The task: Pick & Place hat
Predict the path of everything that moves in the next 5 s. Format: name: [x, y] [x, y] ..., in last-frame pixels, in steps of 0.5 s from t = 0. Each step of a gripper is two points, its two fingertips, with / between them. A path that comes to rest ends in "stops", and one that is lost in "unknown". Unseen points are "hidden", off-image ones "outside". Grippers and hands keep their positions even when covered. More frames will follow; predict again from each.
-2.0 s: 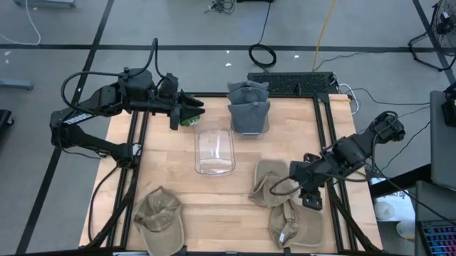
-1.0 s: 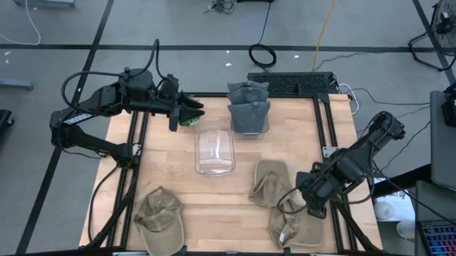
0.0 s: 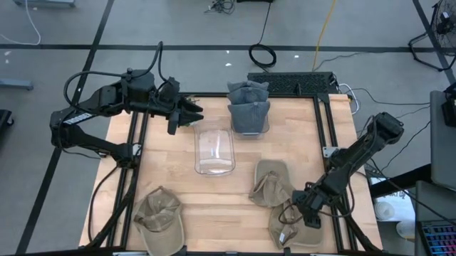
tan baseball cap: [295, 225] [295, 226] [295, 226] [293, 222] [287, 209] [295, 184] [281, 162] [253, 147] [236, 139] [233, 142] [232, 146]
robot's left gripper: [203, 110]/[203, 117] [203, 110]/[203, 117] [203, 110]/[203, 117] [203, 110]/[203, 117] [204, 106]/[204, 115] [206, 99]/[206, 109] [206, 93]/[203, 111] [202, 97]/[191, 118] [203, 96]/[191, 118] [211, 100]/[199, 121] [220, 108]/[208, 130]
robot's right gripper: [307, 222]/[308, 206] [310, 223]/[310, 216] [311, 221]/[311, 221] [315, 222]/[315, 222] [299, 216]/[299, 216] [297, 197]/[297, 197] [276, 170]/[276, 170] [253, 161]/[253, 161] [240, 147]/[240, 147] [241, 155]/[241, 155] [241, 157]/[241, 157]

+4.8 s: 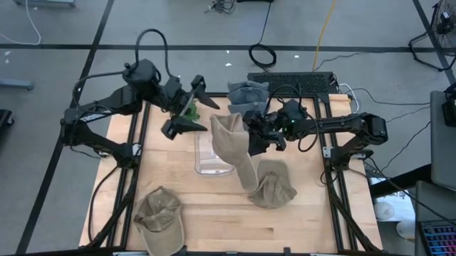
tan baseball cap: [233, 145] [231, 147] [231, 148] [218, 137] [201, 119] [201, 104] [215, 105] [212, 120] [207, 122] [209, 123] [214, 124]
robot's left gripper: [218, 108]/[205, 129] [222, 111]/[210, 132] [214, 130]/[213, 131] [202, 118]/[202, 119] [178, 101]/[177, 102] [203, 74]/[203, 75] [213, 93]/[213, 94] [210, 104]/[210, 105] [206, 108]/[206, 109] [212, 110]/[212, 111] [218, 113]/[219, 114]
robot's right gripper: [241, 156]/[241, 156] [240, 159]/[240, 159] [239, 159]/[239, 159] [242, 155]/[237, 155] [265, 131]/[248, 126] [321, 107]/[302, 91] [335, 108]/[318, 88] [324, 109]/[308, 90] stops

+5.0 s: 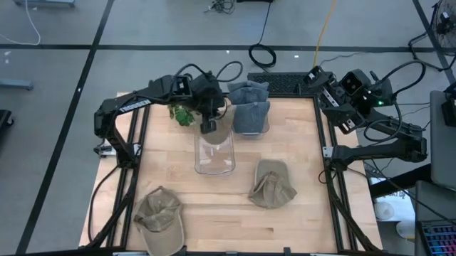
robot's left gripper: [218, 113]/[219, 114] [215, 121]/[215, 122] [207, 115]/[208, 117] [213, 111]/[216, 119] [207, 98]/[204, 110] [188, 94]/[178, 111] [188, 104]/[179, 119] [185, 117]/[174, 132] [185, 120]/[173, 135] [183, 124]/[173, 138] [183, 124]/[173, 139]
robot's right gripper: [324, 109]/[308, 90] [325, 109]/[308, 90] [324, 109]/[308, 90] [317, 110]/[301, 92] [304, 114]/[290, 98] [285, 100]/[280, 88] [278, 102]/[278, 99] [279, 115]/[281, 112] [287, 139]/[295, 140] [282, 157]/[293, 159] [284, 165]/[296, 164]

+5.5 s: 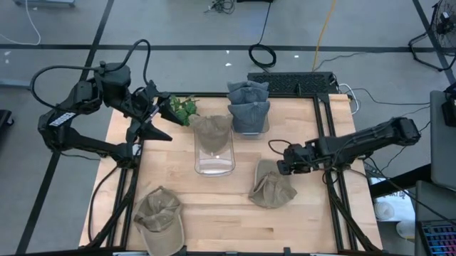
tan baseball cap: [272, 185] [271, 185] [266, 186] [266, 168] [263, 147] [257, 125] [253, 98] [243, 88] [239, 87] [240, 91] [233, 95]
robot's left gripper: [183, 124]/[172, 139] [183, 124]/[172, 139] [183, 126]/[172, 141] [186, 115]/[180, 129] [192, 104]/[186, 114] [207, 107]/[206, 115] [211, 102]/[207, 109] [210, 96]/[202, 94] [209, 101]/[200, 95] [211, 110]/[204, 104] [213, 113]/[204, 108]
robot's right gripper: [283, 174]/[293, 173] [279, 177]/[287, 177] [275, 177]/[275, 177] [276, 166]/[276, 166] [275, 136]/[275, 136] [269, 122]/[269, 122] [268, 97]/[268, 97] [265, 81]/[266, 81] [252, 93]/[252, 93] [258, 98]/[258, 98] [252, 101]/[252, 101]

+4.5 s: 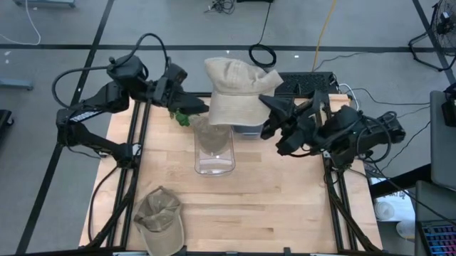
tan baseball cap: [241, 91] [234, 95] [228, 97] [223, 92] [219, 87] [216, 90] [215, 99] [214, 107] [222, 105] [239, 107] [249, 128]
robot's left gripper: [211, 109]/[204, 103] [213, 114]/[204, 109] [204, 115]/[204, 115] [204, 111]/[203, 111] [203, 104]/[202, 104] [195, 119]/[194, 120] [201, 128]/[200, 129] [204, 130]/[204, 131] [207, 125]/[205, 128] [206, 124]/[200, 134] [209, 110]/[198, 126]
robot's right gripper: [259, 98]/[259, 98] [252, 100]/[252, 100] [250, 104]/[251, 103] [251, 111]/[257, 103] [264, 118]/[275, 107] [249, 140]/[252, 127] [243, 128]/[242, 116] [241, 138]/[236, 127] [238, 125]/[238, 125] [263, 120]/[263, 120] [278, 148]/[278, 148]

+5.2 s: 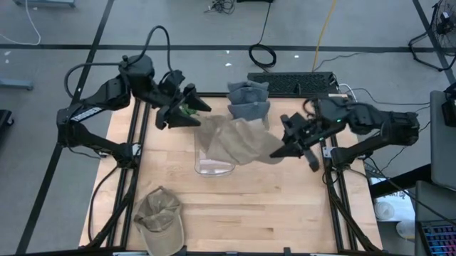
tan baseball cap: [242, 142] [238, 143] [237, 144] [236, 142] [225, 136] [214, 130] [208, 128] [213, 121] [217, 129] [215, 139] [214, 142]
robot's left gripper: [210, 110]/[200, 124] [219, 128]/[208, 139] [221, 133]/[211, 142] [218, 134]/[216, 137] [217, 126]/[216, 126] [214, 120]/[214, 121] [210, 117]/[210, 118] [208, 106]/[208, 108] [210, 117]/[210, 118] [208, 124]/[208, 125] [206, 128]/[206, 129]
robot's right gripper: [271, 155]/[271, 155] [264, 158]/[264, 158] [264, 158]/[264, 158] [263, 157]/[263, 157] [266, 153]/[264, 149] [293, 112]/[293, 99] [296, 110]/[297, 95] [295, 110]/[297, 95] [295, 109]/[297, 93] [293, 110]/[295, 94] [289, 111]/[291, 95]

